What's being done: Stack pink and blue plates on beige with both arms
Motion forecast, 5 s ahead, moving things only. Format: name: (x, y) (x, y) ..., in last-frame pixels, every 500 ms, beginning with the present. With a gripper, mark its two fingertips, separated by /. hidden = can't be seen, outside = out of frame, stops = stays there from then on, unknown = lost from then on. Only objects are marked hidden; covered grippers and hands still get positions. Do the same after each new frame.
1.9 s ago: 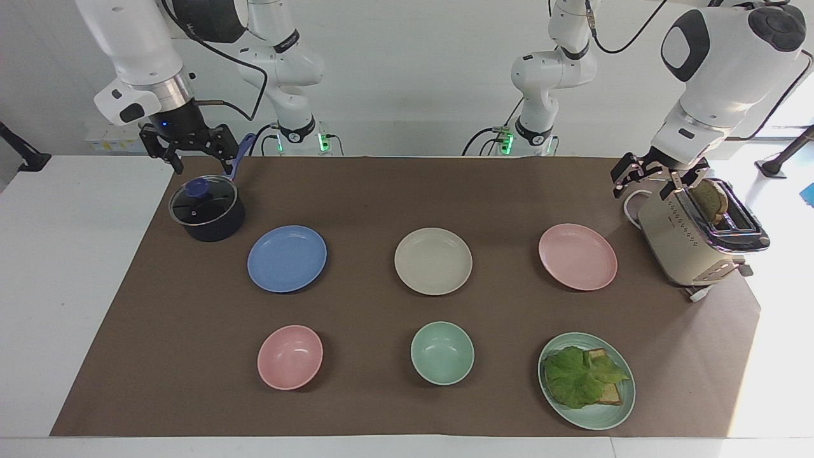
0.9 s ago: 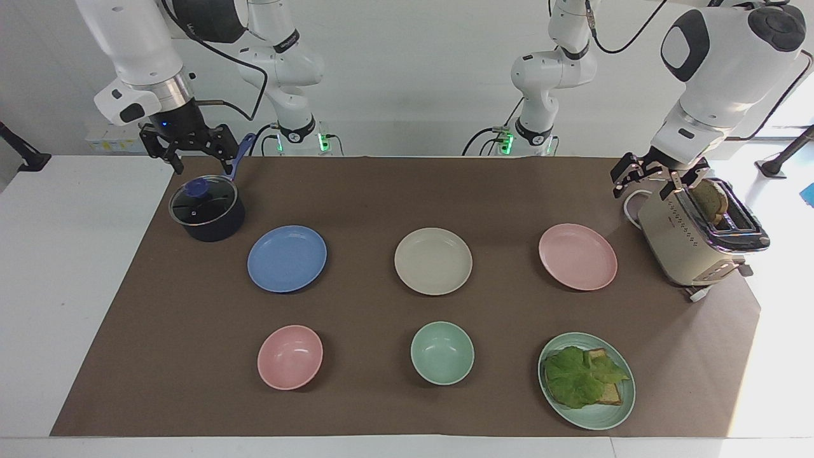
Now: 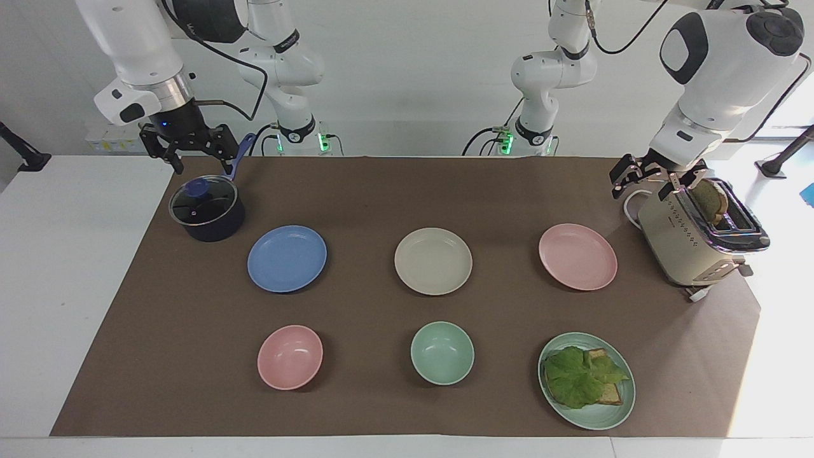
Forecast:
pink plate: (577, 257) (577, 257) (577, 257) (577, 257) (577, 257) (572, 245) (534, 232) (466, 239) (435, 259) stops
robot's left gripper: (618, 194)/(661, 196) (614, 215)/(654, 214) (614, 234)/(649, 232) (602, 251)/(633, 247) (594, 248)/(619, 245) (601, 239)/(603, 238) (587, 214)/(589, 214) (500, 226)/(501, 226) (469, 244)/(478, 243) (489, 251)/(521, 246) (570, 230)/(609, 229)
robot's right gripper: (182, 170)/(228, 171) (182, 170)/(228, 171) (182, 170)/(228, 171) (182, 170)/(228, 171) (182, 170)/(228, 171) (182, 170)/(228, 171) (182, 170)/(228, 171) (182, 170)/(228, 171) (182, 170)/(228, 171) (180, 171)/(226, 172) (188, 200)/(232, 201)

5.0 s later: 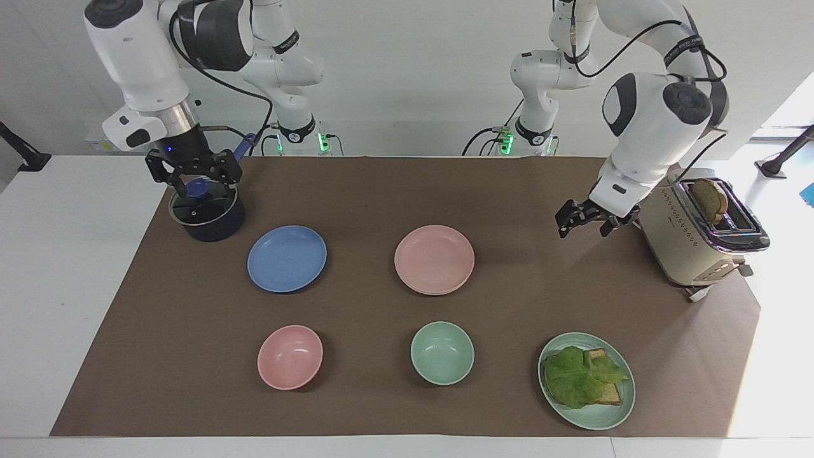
blue plate: (287, 258) (287, 258) (287, 258) (287, 258) (291, 264) (297, 264) (323, 254) (415, 243) (437, 252) stops
robot's left gripper: (565, 234)/(603, 232) (614, 203)/(660, 203) (617, 195)/(663, 195) stops
robot's right gripper: (186, 196)/(230, 196) (209, 242)/(249, 243) (231, 256)/(267, 256) (232, 258)/(263, 259) (249, 264)/(262, 264) (262, 263)/(263, 263) (277, 255)/(279, 255) (374, 243)/(376, 243) (395, 258)/(397, 257) (397, 258)/(399, 257) (390, 259)/(399, 257)

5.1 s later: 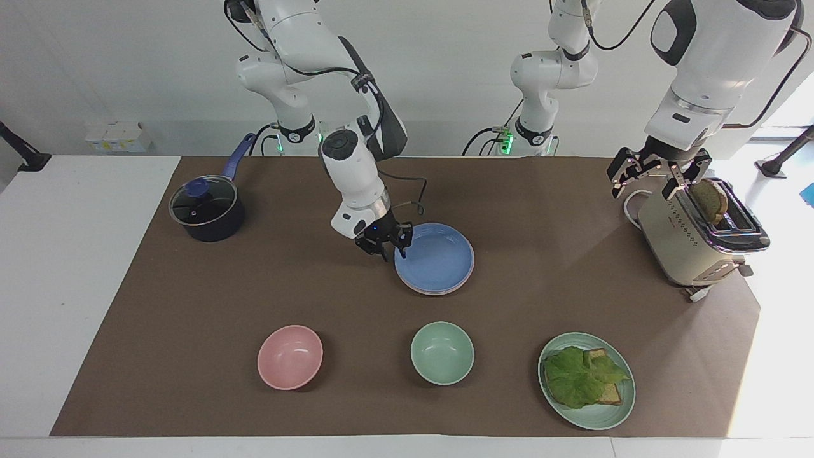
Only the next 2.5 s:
robot's right gripper: (387, 260)/(402, 257) (323, 257)/(360, 252) (209, 222)/(251, 221) (189, 192)/(234, 193) (188, 180)/(232, 183) (188, 180)/(232, 183)

